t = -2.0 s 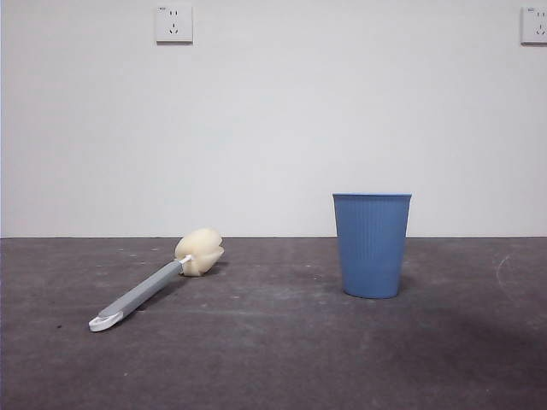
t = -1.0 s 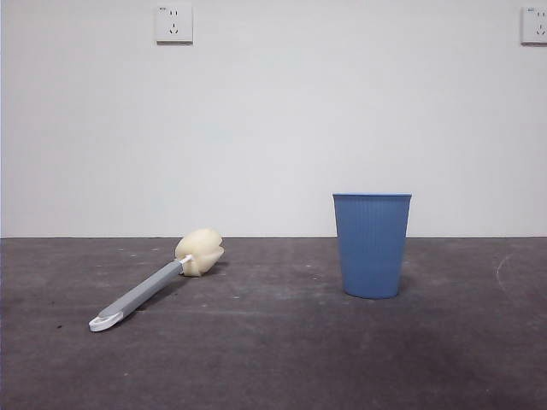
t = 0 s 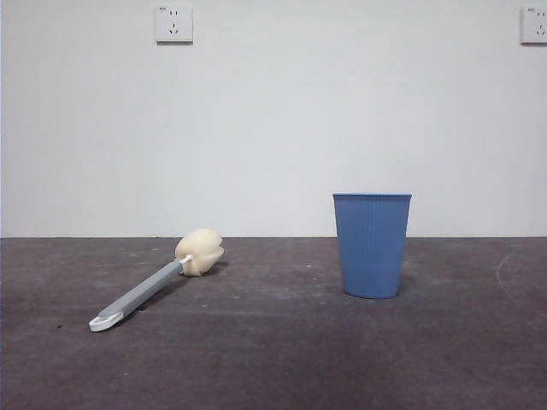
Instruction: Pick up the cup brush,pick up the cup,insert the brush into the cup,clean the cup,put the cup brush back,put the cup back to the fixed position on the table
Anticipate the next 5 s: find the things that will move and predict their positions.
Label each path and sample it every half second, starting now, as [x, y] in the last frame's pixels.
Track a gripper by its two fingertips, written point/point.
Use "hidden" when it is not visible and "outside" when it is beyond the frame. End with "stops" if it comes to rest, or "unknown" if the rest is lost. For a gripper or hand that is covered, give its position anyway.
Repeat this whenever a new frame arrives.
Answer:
sponge cup brush with grey handle: [162, 278] [162, 278] [162, 278] [162, 278] [162, 278] [170, 277] [173, 260] [167, 152] [141, 86] [131, 85] [129, 83]
left gripper: outside outside outside [86, 261]/[167, 265] [74, 304]/[160, 315] [108, 314]/[133, 320] [112, 295]/[134, 300] [97, 181]/[119, 184] [58, 114]/[80, 117] [43, 111]/[64, 114] [37, 109]/[59, 112]
right gripper: outside outside outside outside outside outside outside [485, 49]/[533, 96] [401, 165]/[467, 205] [367, 235]/[434, 255] [344, 270]/[406, 280]

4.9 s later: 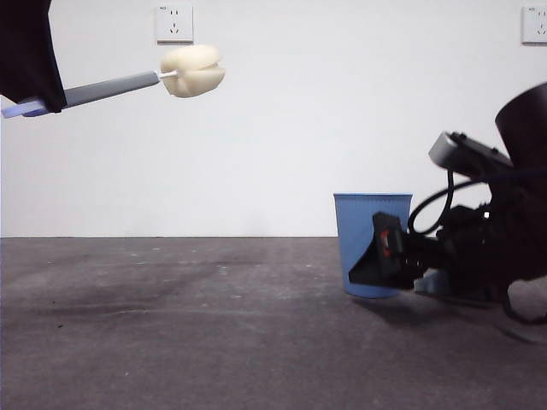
sponge cup brush with grey handle: [127, 84] [134, 83] [133, 89] [150, 106] [179, 138] [228, 186] [286, 191] [210, 199] [235, 185] [262, 201] [160, 180]
blue ribbed plastic cup: [372, 244] [373, 244] [376, 239] [426, 184] [460, 177] [447, 170] [405, 182] [393, 184] [389, 184] [383, 184] [381, 180]
left gripper: [36, 109]/[57, 112] [41, 108]/[64, 111] [32, 113]/[54, 116] [6, 130]/[19, 133] [0, 156]/[15, 162] [52, 200]/[71, 209] [133, 204]/[152, 213] [28, 212]/[41, 221] [57, 196]/[78, 204] [104, 216]/[126, 226] [0, 194]/[0, 202]
right gripper: [349, 278]/[414, 287] [334, 252]/[386, 261] [340, 255]/[388, 264] [407, 222]/[451, 208] [471, 225]/[484, 193] [475, 219]/[461, 185] [444, 228]/[422, 192] [430, 230]/[410, 194] [427, 230]/[406, 194] [420, 233]/[400, 195] [412, 231]/[398, 194]

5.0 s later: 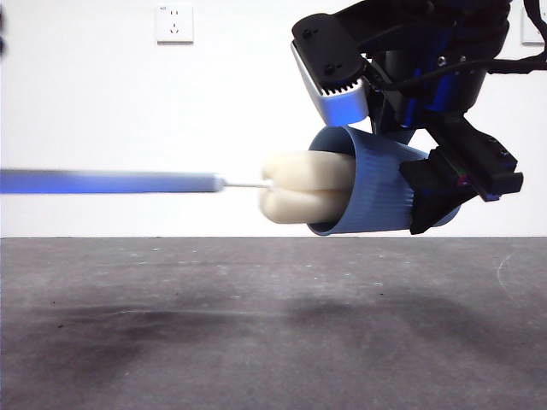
sponge cup brush with grey handle: [162, 183] [102, 126] [154, 161] [178, 230] [178, 268] [176, 275] stops
blue ribbed plastic cup: [381, 183] [381, 125] hidden hidden hidden hidden [359, 10] [326, 103] [334, 191] [347, 234] [348, 242]
left gripper: [0, 194]/[0, 202] outside [111, 200]/[137, 205] [122, 259]/[146, 266] [126, 303]/[149, 310] [125, 311]/[174, 315] [116, 193]/[184, 183] outside outside outside outside
right gripper: [413, 233]/[398, 196] [382, 180]/[402, 149] outside outside outside outside [312, 14]/[380, 27] [292, 124]/[349, 127] [304, 218]/[354, 218] [315, 255]/[364, 257] [316, 267]/[368, 265]

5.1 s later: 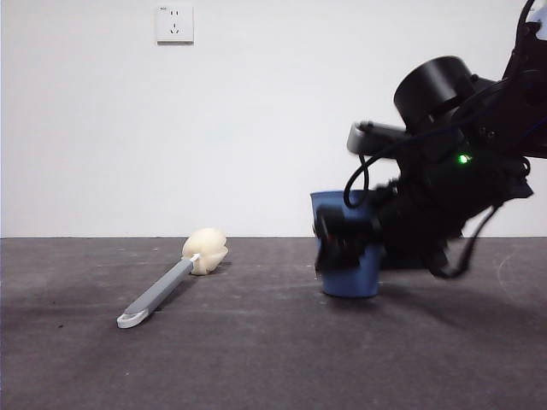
right gripper: [316, 268]/[368, 266] [335, 284]/[408, 282] [385, 178]/[463, 210] outside outside outside outside outside outside outside outside

